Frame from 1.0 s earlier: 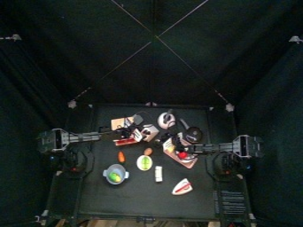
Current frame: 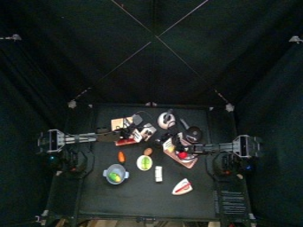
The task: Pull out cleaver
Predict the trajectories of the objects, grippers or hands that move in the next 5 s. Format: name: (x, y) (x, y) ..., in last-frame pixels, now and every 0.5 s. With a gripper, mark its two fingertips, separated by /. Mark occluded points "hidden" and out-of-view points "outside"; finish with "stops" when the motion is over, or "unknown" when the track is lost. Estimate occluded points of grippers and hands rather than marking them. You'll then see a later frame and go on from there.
toy cleaver with black handle: (141, 131) (144, 133) (145, 134) (143, 133) (141, 133) (137, 134) (133, 135) (136, 147) (140, 160) (142, 163) (143, 165)
gray knife block: (147, 132) (151, 135) stops
robot's left gripper: (142, 126)/(145, 130) (145, 127)/(148, 131) (145, 128)/(148, 132) (145, 128)/(148, 132) (142, 127)/(145, 131) (133, 126)/(136, 130) (123, 131)/(125, 135) (127, 141)/(127, 147) (131, 155)/(130, 161) (133, 159)/(131, 165) (133, 159)/(132, 165)
robot's right gripper: (158, 138)/(163, 134) (157, 137)/(162, 134) (152, 139)/(157, 135) (150, 140)/(155, 136) (150, 140)/(155, 136) (150, 140)/(155, 136) (150, 141)/(155, 137) (151, 147)/(155, 142) (159, 157)/(162, 151) (164, 162)/(166, 156) (164, 163)/(166, 157)

